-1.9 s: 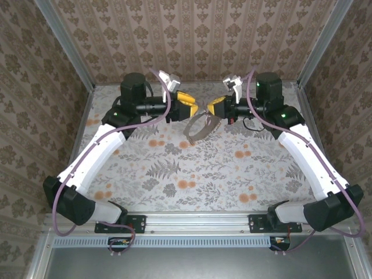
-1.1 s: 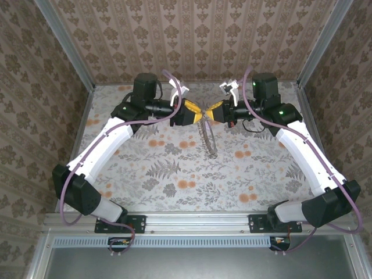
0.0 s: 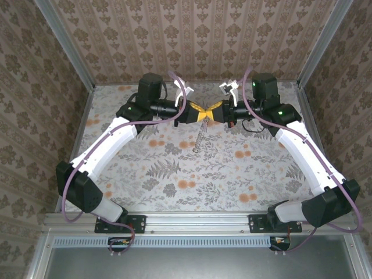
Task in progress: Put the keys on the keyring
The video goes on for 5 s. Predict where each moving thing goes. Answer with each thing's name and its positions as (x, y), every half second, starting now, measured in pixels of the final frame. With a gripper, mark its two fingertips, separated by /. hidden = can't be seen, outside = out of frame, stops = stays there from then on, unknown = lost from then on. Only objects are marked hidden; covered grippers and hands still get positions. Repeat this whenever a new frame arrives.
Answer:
large metal keyring plate: (201, 135) (204, 132) (208, 129) (207, 128) (206, 128) (203, 125) (196, 118) (206, 121) (205, 121) (205, 126) (208, 126)
purple-headed key: (205, 126) (208, 123) (211, 120) (211, 118) (210, 116) (208, 114) (206, 115) (206, 115) (210, 115) (212, 112) (213, 110)
robot's left gripper: (206, 115)/(206, 115) (207, 113)/(207, 113) (208, 108)/(208, 108) (209, 107)/(209, 107) (209, 107)/(209, 107) (206, 104)/(206, 104) (206, 103)/(206, 103) (207, 103)/(207, 103) (207, 104)/(207, 104) (207, 108)/(207, 108) (208, 109)/(208, 109)
robot's right gripper: (206, 113)/(206, 113) (211, 112)/(214, 108) (216, 122)/(223, 118) (207, 124)/(213, 119) (207, 119)/(209, 117) (204, 119)/(204, 119) (199, 120)/(199, 119) (201, 120)/(202, 120) (207, 119)/(207, 119) (209, 117)/(209, 117) (213, 115)/(213, 114)

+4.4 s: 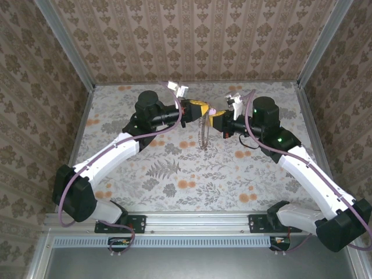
large metal keyring plate: (204, 127) (208, 126) (210, 127) (202, 118) (195, 121) (193, 132) (194, 140) (196, 147) (198, 152) stops
purple-headed key: (212, 112) (213, 110) (214, 108) (207, 101) (199, 105) (202, 125) (207, 146) (207, 159) (207, 167) stops
robot's left gripper: (207, 107)/(207, 107) (208, 108)/(208, 108) (207, 108)/(208, 109) (193, 101)/(199, 108) (176, 100)/(185, 105) (173, 106)/(182, 111) (174, 109)/(183, 112) (173, 109)/(183, 113) (163, 109)/(178, 114) (107, 126)/(131, 123) (104, 140)/(125, 137)
robot's right gripper: (209, 117)/(209, 117) (211, 115)/(212, 115) (212, 113)/(212, 112) (207, 108)/(207, 107) (194, 100)/(195, 100) (203, 139)/(203, 139) (205, 155)/(206, 155) (206, 166)/(207, 166) (219, 147)/(234, 145) (255, 120)/(277, 126) (256, 133)/(277, 137)

